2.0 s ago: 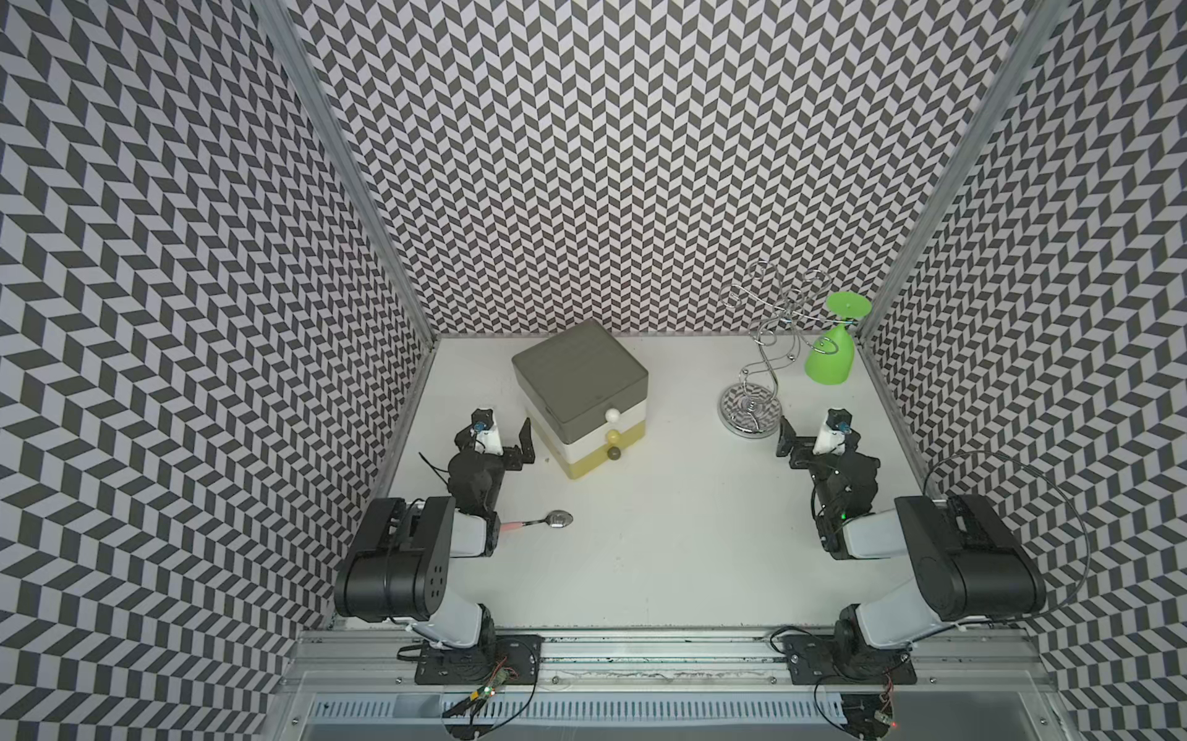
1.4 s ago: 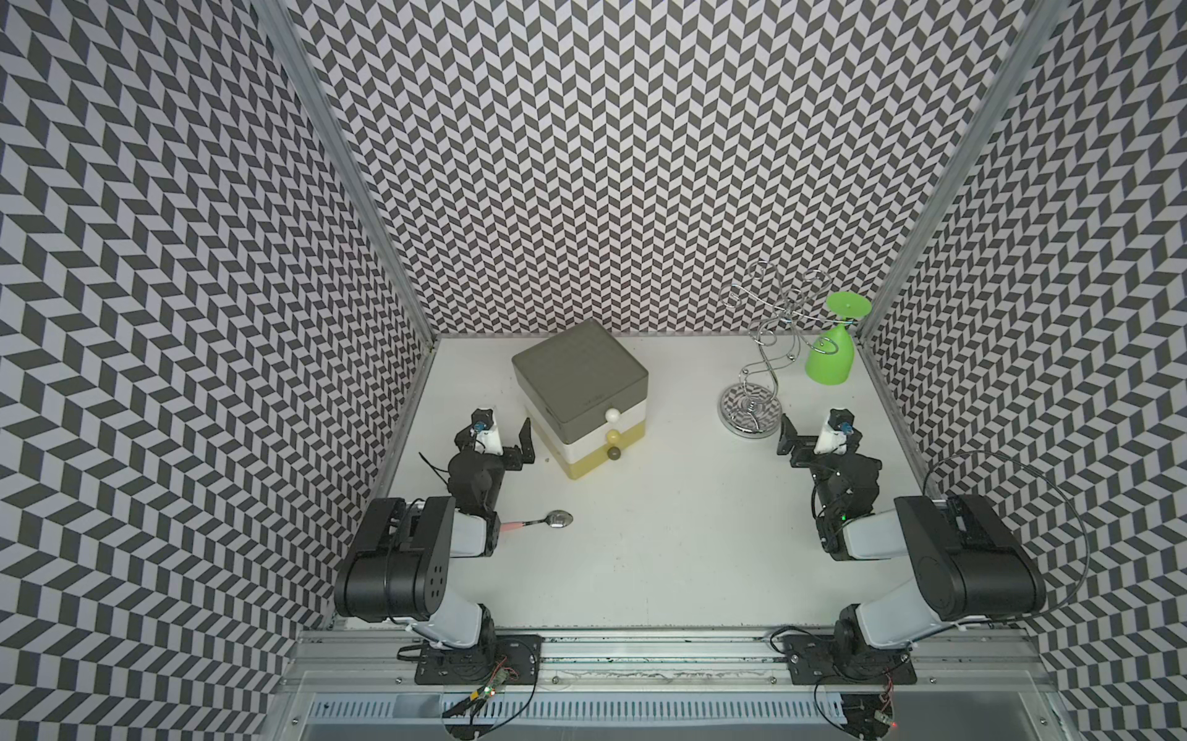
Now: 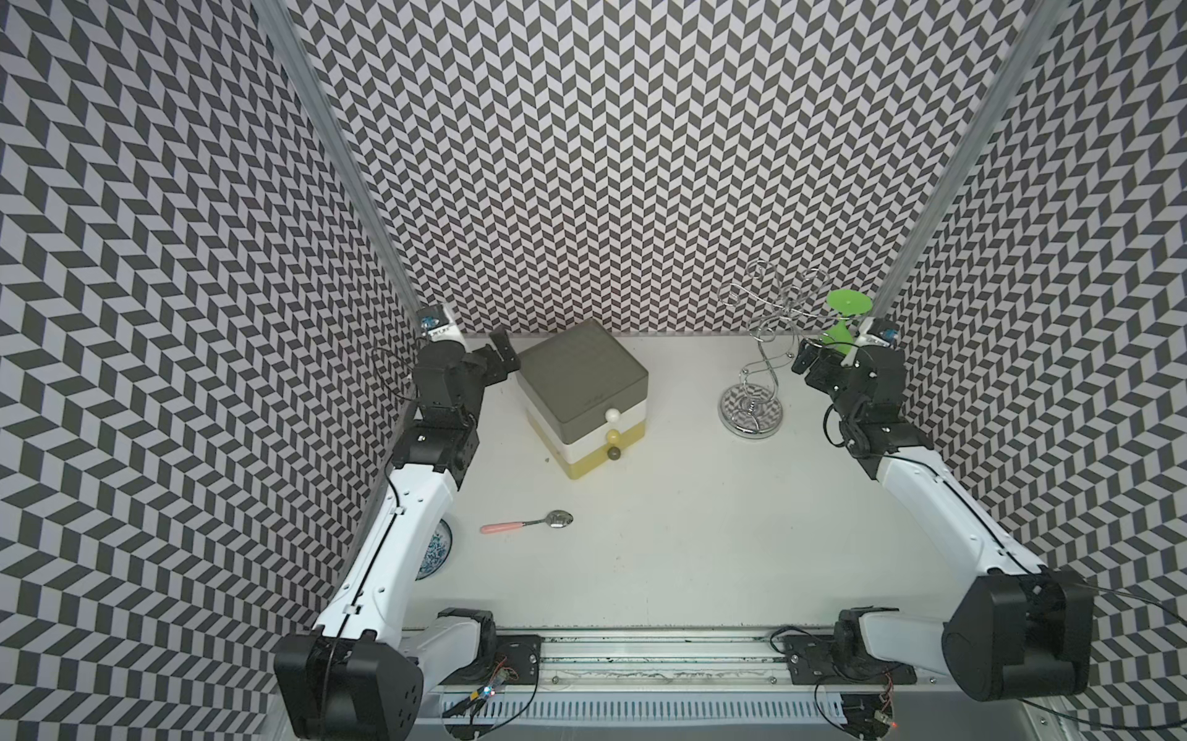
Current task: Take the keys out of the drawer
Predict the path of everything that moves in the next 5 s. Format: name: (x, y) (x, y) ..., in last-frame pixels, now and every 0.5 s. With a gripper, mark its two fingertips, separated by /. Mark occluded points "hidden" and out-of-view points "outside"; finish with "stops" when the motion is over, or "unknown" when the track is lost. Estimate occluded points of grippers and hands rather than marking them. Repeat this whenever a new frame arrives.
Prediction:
chrome wire glass rack: (766, 354) (766, 423) (793, 447) (803, 448) (803, 448) (803, 448) (803, 448) (801, 446) (810, 443) (816, 419) (807, 385)
green plastic wine glass: (836, 341) (801, 381) (804, 416) (820, 421) (821, 421) (822, 422) (825, 422) (829, 422) (825, 395) (827, 354) (835, 320)
robot's left gripper: (453, 345)/(503, 328) (518, 337)/(566, 338) (529, 345)/(574, 345) (544, 352)/(587, 353) (548, 357)/(590, 357) (552, 359)/(592, 359) (551, 370)/(591, 369) (552, 374)/(591, 373) (559, 374)/(596, 371) (567, 373)/(603, 371) (573, 370)/(608, 372)
robot's right gripper: (802, 340)/(844, 361) (793, 298)/(839, 317) (795, 306)/(838, 328) (807, 336)/(840, 368) (809, 372)/(830, 404) (789, 395)/(808, 412) (780, 406)/(797, 416) (786, 402)/(791, 404) (793, 392)/(798, 393) (795, 368)/(801, 368) (788, 344)/(793, 344)

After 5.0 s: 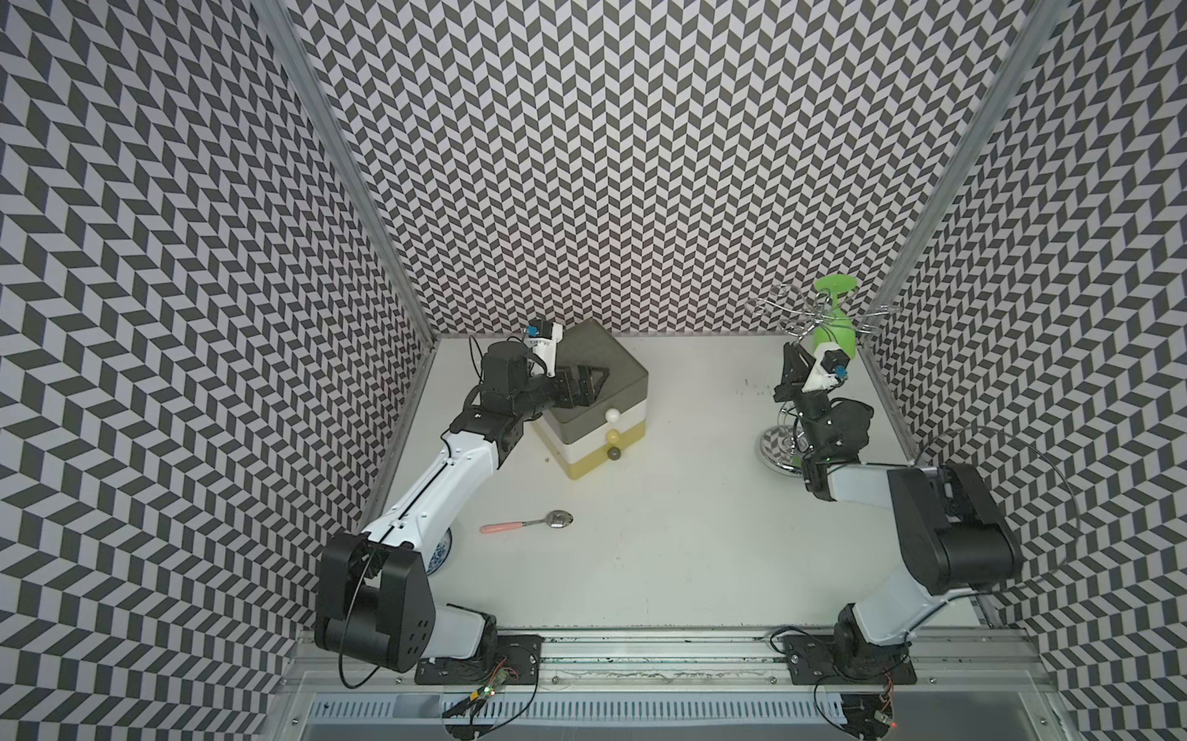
chrome wire glass rack: (807, 385) (799, 341) stops
green plastic wine glass: (835, 320) (822, 283) (824, 288) stops
robot's left gripper: (573, 370)/(608, 372) (580, 363)/(615, 368) (580, 361)/(616, 365) (579, 364)/(615, 368) (572, 368)/(607, 369) (559, 362)/(596, 362) (544, 365)/(582, 362) (537, 379)/(577, 376) (536, 380)/(576, 378) (527, 385)/(568, 382) (523, 395)/(565, 391)
robot's right gripper: (788, 344)/(793, 344) (785, 310)/(790, 309) (772, 337)/(799, 335) (778, 355)/(810, 354) (793, 360)/(829, 358) (797, 363)/(832, 360) (753, 376)/(778, 376) (650, 430)/(661, 437) (616, 429)/(623, 439) (607, 417)/(614, 426) (606, 417)/(614, 426)

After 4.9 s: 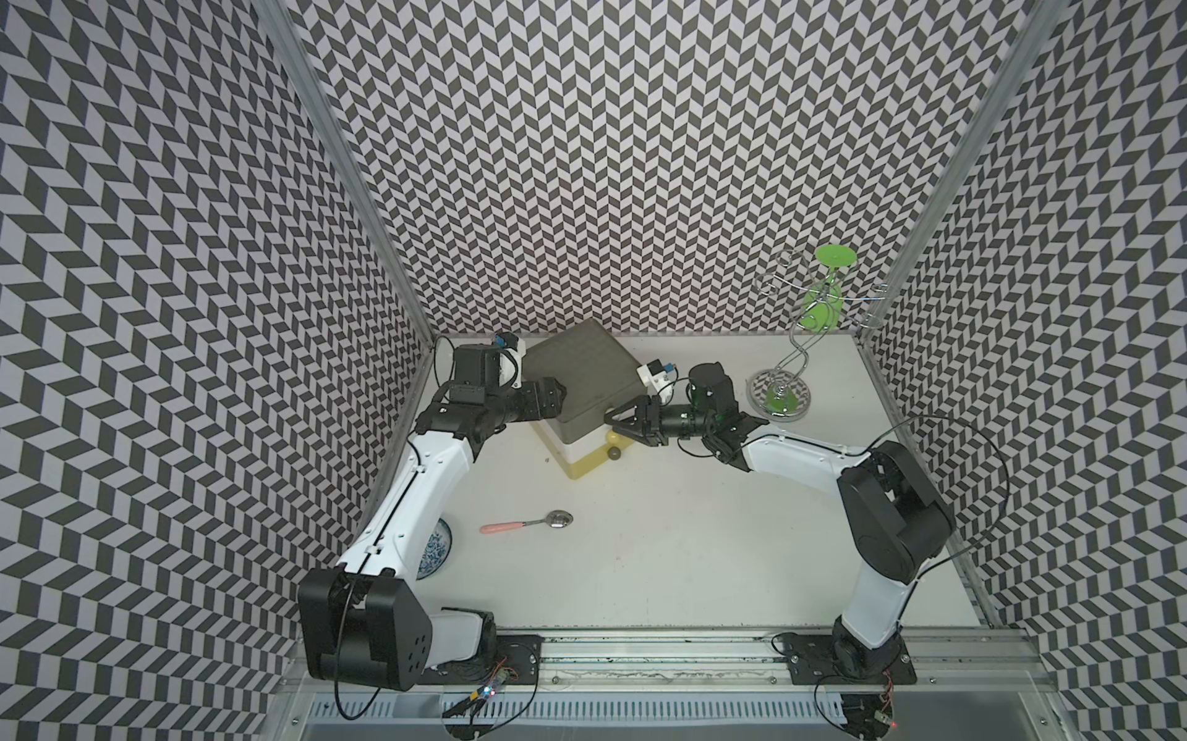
olive-gray drawer with white knob: (586, 387) (586, 387) (586, 387) (586, 387) (587, 389) (588, 390) (598, 404) (608, 416) (613, 423) stops
robot's right gripper: (606, 417)/(614, 426) (606, 414)/(618, 424) (617, 412)/(628, 424) (612, 407)/(619, 416) (610, 409)/(615, 419) (610, 411)/(614, 418) (622, 426)/(626, 432) (640, 448)/(643, 453) (644, 453)/(648, 457) (648, 458)/(653, 462) (661, 435)/(677, 438)

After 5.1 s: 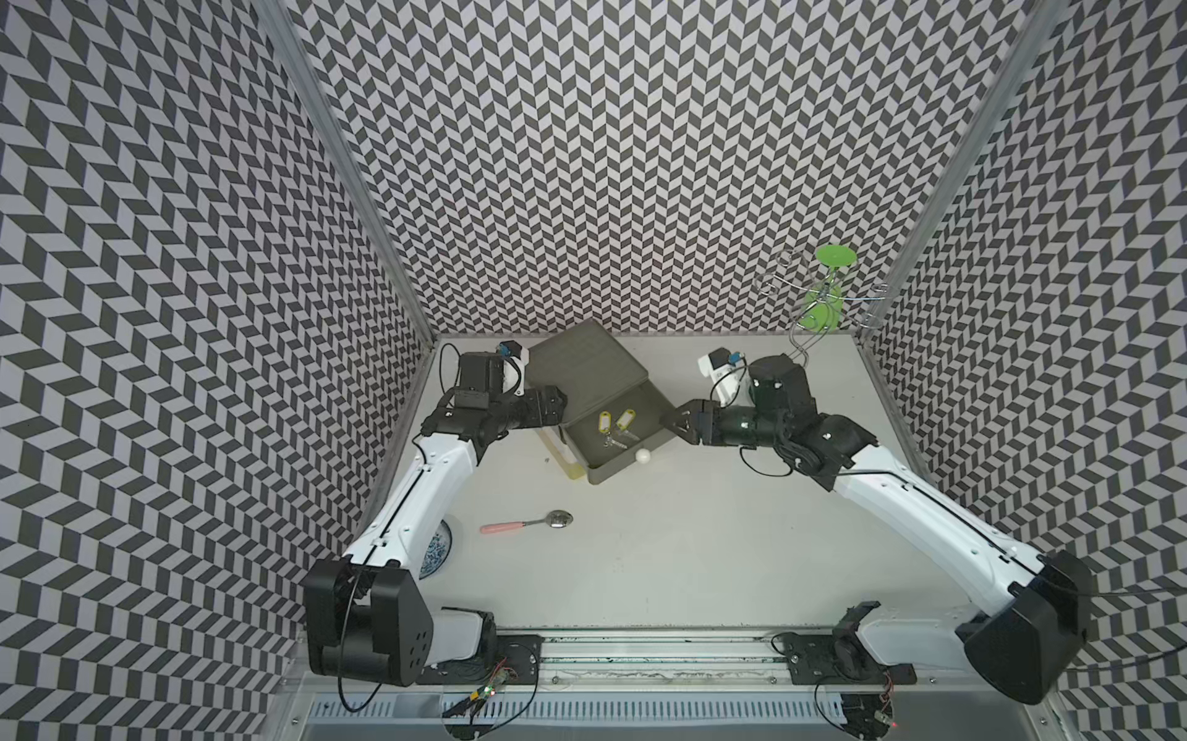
robot's right gripper: (660, 421)/(676, 423) (631, 402)/(649, 398) (644, 448)/(666, 445) (655, 472)/(669, 482) (638, 452)/(648, 461) (637, 450)/(643, 455) (639, 453)/(643, 457) (646, 456)/(651, 459) (649, 464)/(656, 467) (664, 469)/(676, 473) (652, 395)/(668, 394)

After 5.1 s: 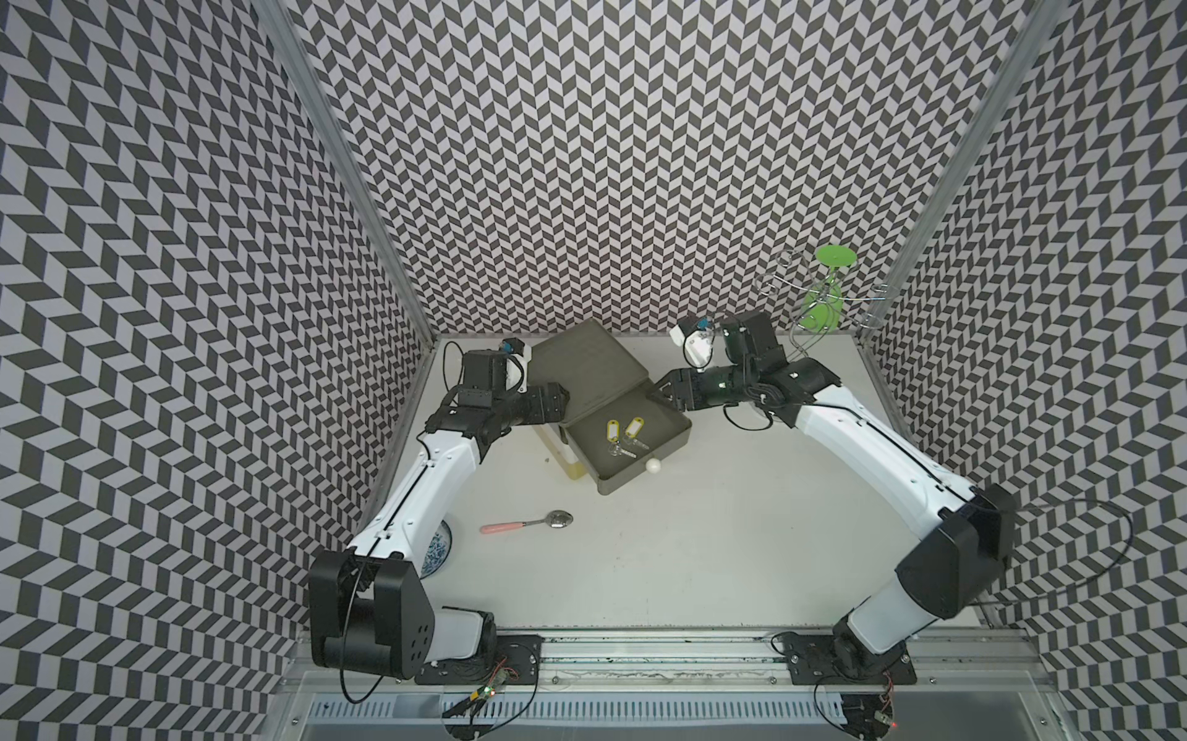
key with yellow tag: (631, 433) (631, 433) (631, 433) (631, 433) (631, 433) (631, 433) hidden (645, 409) (688, 378) hidden (736, 474)
robot's right gripper: (647, 395)/(663, 393) (619, 421)/(636, 412) (619, 430)/(637, 418) (617, 435)/(637, 421) (621, 431)/(636, 420) (618, 424)/(628, 417) (625, 419)/(628, 417) (632, 398)/(635, 397) (717, 363)/(720, 362) (750, 432)/(752, 432) (731, 461)/(733, 461)

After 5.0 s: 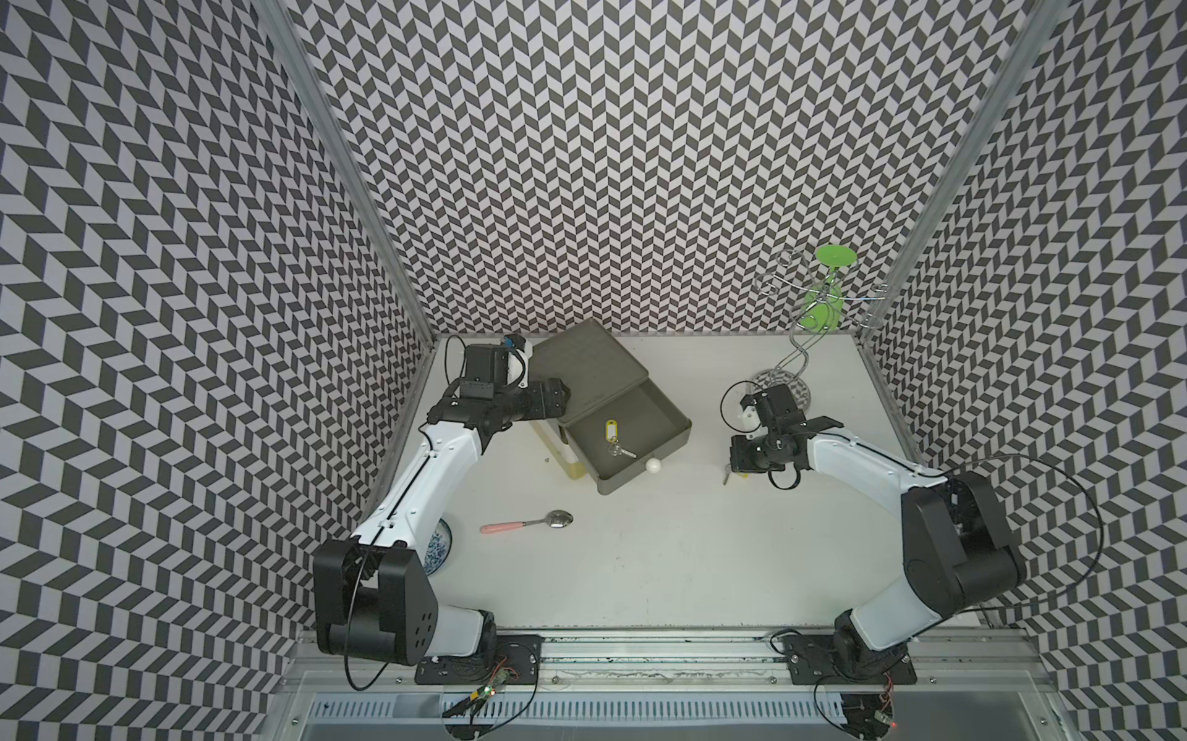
robot's right gripper: (731, 461)/(733, 461) (726, 468)/(731, 468) (727, 428)/(744, 429) (663, 372)/(685, 368) (609, 441)/(631, 431) (603, 446)/(627, 436) (606, 451)/(625, 442) (607, 445)/(619, 440) (612, 441)/(614, 440) (603, 439)/(618, 432) (603, 444)/(619, 436)

